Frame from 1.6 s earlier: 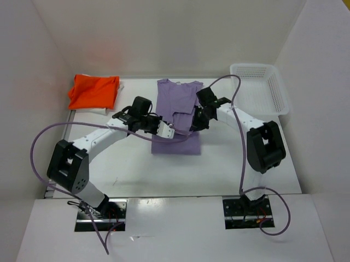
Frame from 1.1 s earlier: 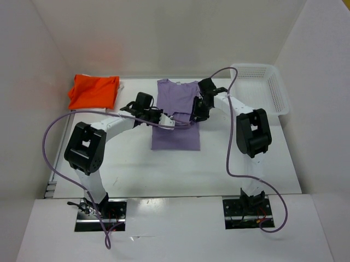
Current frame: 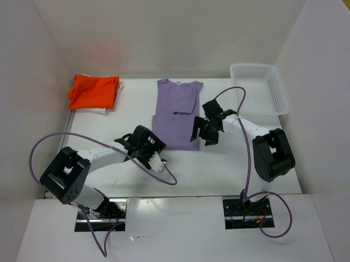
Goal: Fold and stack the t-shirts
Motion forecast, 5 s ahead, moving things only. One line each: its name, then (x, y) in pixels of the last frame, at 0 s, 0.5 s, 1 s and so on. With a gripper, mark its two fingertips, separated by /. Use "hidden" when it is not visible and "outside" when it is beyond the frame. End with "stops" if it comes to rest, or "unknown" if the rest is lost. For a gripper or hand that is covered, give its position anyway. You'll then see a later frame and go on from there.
purple t-shirt: (177, 115) (177, 115) (177, 116) (180, 126) (184, 150) (190, 153) (193, 146) (191, 143) stops
robot's left gripper: (159, 140)/(149, 154) (160, 141)/(155, 148) (159, 144)/(159, 145) (161, 156)/(161, 156) (160, 171)/(159, 171) (171, 137)/(171, 137) (174, 127)/(174, 127) (163, 114)/(169, 128) (158, 113)/(168, 120) (166, 117)/(177, 122) (167, 123)/(168, 124)
robot's right gripper: (191, 141)/(204, 144) (191, 147)/(203, 151) (193, 149)/(193, 149) (198, 156)/(198, 156) (201, 181)/(201, 181) (218, 145)/(218, 145) (217, 130)/(217, 130) (206, 115)/(221, 122) (208, 120)/(224, 126) (208, 128)/(223, 134) (208, 130)/(223, 137)

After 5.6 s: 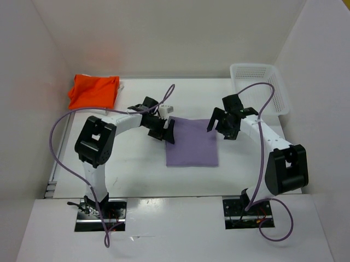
purple t-shirt: (191, 142) (196, 144) (169, 128) (139, 111) (114, 96) (97, 89) (92, 90) (89, 90) stops
robot's left gripper: (162, 139)/(174, 143) (178, 144)/(179, 144) (165, 133)/(165, 133) (123, 105)/(123, 105) (103, 83)/(103, 83) (72, 79)/(72, 79) (64, 82)/(77, 88) (74, 69)/(91, 74) (122, 77)/(136, 84) (134, 149)/(144, 162) (138, 144)/(148, 158)
robot's right gripper: (208, 131)/(224, 137) (210, 129)/(225, 136) (213, 127)/(228, 134) (212, 125)/(227, 131) (214, 124)/(229, 131) (215, 126)/(230, 132) (214, 126)/(229, 132) (213, 125)/(229, 131) (218, 120)/(235, 126) (220, 125)/(239, 130) (220, 127)/(239, 132)

